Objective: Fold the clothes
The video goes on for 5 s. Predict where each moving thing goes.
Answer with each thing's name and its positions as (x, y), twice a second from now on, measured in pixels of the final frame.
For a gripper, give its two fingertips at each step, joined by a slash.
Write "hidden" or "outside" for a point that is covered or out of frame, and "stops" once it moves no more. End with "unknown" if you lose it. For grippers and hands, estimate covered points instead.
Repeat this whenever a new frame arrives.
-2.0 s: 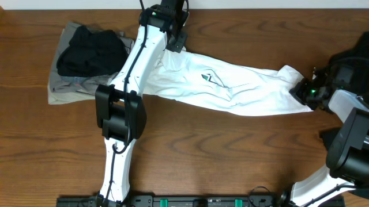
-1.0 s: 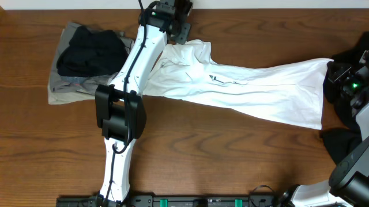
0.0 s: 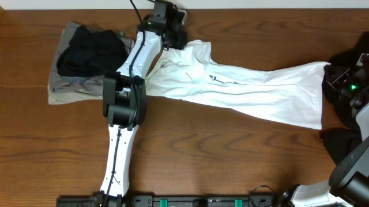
white t-shirt: (235, 87) (235, 87) (235, 87) (235, 87) (232, 90) (229, 102) (230, 102) (231, 102) (231, 102) (230, 101) (229, 99)
robot's left gripper: (179, 38)/(187, 40) (180, 31)/(180, 31) (170, 34)/(176, 36) (163, 76)/(166, 76) (158, 95)/(158, 95) (147, 127)/(148, 127) (153, 76)/(158, 76) (162, 61)/(172, 63) (166, 54)/(166, 54) (159, 63)/(171, 63) (168, 62)/(169, 62)
robot's right gripper: (326, 66)/(326, 66) (326, 66)/(326, 66) (325, 69)/(325, 69) (326, 73)/(326, 73) (327, 72)/(327, 72) (330, 67)/(330, 67) (334, 68)/(334, 68) (332, 70)/(332, 70) stops

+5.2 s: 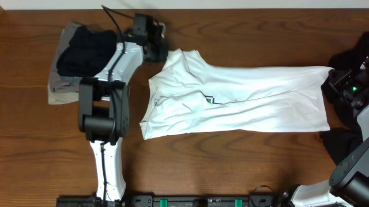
robot's left gripper: (163, 51)/(163, 51) (149, 39)/(159, 40) (160, 30)/(174, 32) (186, 32)/(199, 36) (192, 43)/(202, 46) (196, 47)/(196, 47) (187, 41)/(199, 43) (147, 42)/(163, 40) (156, 48)/(170, 46) (166, 44)/(171, 44) (169, 22)/(171, 22)
robot's right gripper: (332, 71)/(332, 71) (331, 71)/(331, 71) (331, 72)/(331, 72) (329, 74)/(329, 74) (328, 75)/(328, 75) stops

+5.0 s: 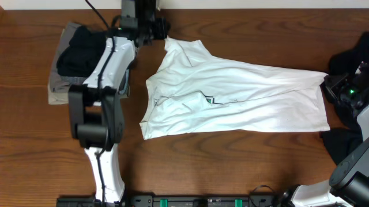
white t-shirt: (227, 95) (227, 95) (227, 95) (227, 96) (227, 98) (227, 98) (226, 99) (224, 100) (219, 106) (217, 111) (217, 111)
robot's left gripper: (169, 22)/(171, 22) (164, 28)/(173, 29) (163, 78)/(175, 78) (156, 93)/(164, 94) (144, 124)/(146, 124) (144, 88)/(156, 89) (153, 78)/(161, 80) (150, 92)/(151, 92) (134, 110)/(135, 110) (147, 68)/(152, 69) (164, 57)/(173, 59)

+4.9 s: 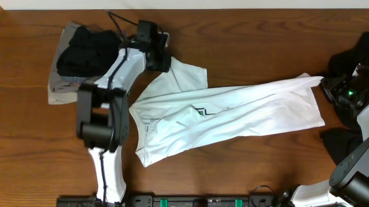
white t-shirt: (217, 111) (217, 111) (217, 110) (220, 106) (226, 102) (229, 107) (232, 113) (234, 115) stops
robot's left gripper: (163, 61)/(171, 63) (164, 52)/(177, 54) (171, 54)/(171, 54) (168, 29)/(168, 29) (152, 53)/(153, 53) (141, 83)/(142, 83) (147, 117)/(148, 117) (159, 127)/(160, 127) (160, 128)/(160, 128) (160, 128)/(160, 128) (157, 128)/(162, 128)
robot's right gripper: (323, 80)/(323, 80) (323, 80)/(323, 80) (323, 80)/(323, 80) (328, 78)/(328, 78) (332, 65)/(332, 65) (324, 70)/(324, 70) (327, 71)/(327, 71) (328, 71)/(328, 71) (322, 89)/(322, 89) (328, 106)/(328, 106) (327, 103)/(337, 115)

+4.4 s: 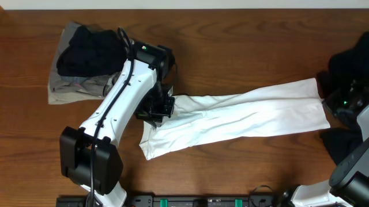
white t-shirt: (234, 117) (233, 117) (233, 118) (233, 118) (233, 118) (233, 118) (233, 118) (233, 118) (232, 107) (230, 95) (230, 95)
robot's left gripper: (160, 128)/(160, 128) (159, 128)/(161, 128) (149, 118)/(162, 121) (146, 90)/(161, 91) (146, 89)/(161, 90) (147, 89)/(161, 89) (157, 106)/(157, 106) (170, 125)/(170, 125) (169, 83)/(169, 83) (161, 70)/(171, 68) (155, 50)/(170, 48)
robot's right gripper: (326, 104)/(326, 104) (328, 105)/(334, 112) (334, 99)/(344, 112) (327, 89)/(339, 97) (313, 97)/(325, 101) (310, 102)/(320, 105) (338, 84)/(353, 92) (341, 76)/(353, 85) (334, 74)/(346, 83) (325, 92)/(339, 104) (311, 110)/(323, 119)

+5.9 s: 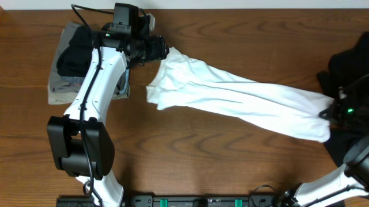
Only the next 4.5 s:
white t-shirt: (239, 98) (249, 95) (227, 90) (221, 89) (218, 89) (218, 89) (218, 89) (218, 89) (219, 89) (226, 91)
robot's left gripper: (153, 50)/(169, 49) (153, 51)/(169, 50) (148, 50)/(166, 50) (146, 54)/(164, 54) (146, 54)/(164, 54) (146, 54)/(164, 54) (145, 58)/(165, 59) (155, 79)/(177, 77) (172, 83)/(190, 79) (188, 92)/(191, 91)
robot's right gripper: (323, 114)/(323, 114) (323, 94)/(323, 94) (260, 77)/(260, 77) (222, 80)/(229, 80) (254, 70)/(257, 71) (234, 92)/(234, 92) (227, 84)/(228, 83) (261, 65)/(270, 66) (261, 67)/(270, 68) (262, 68)/(270, 69)

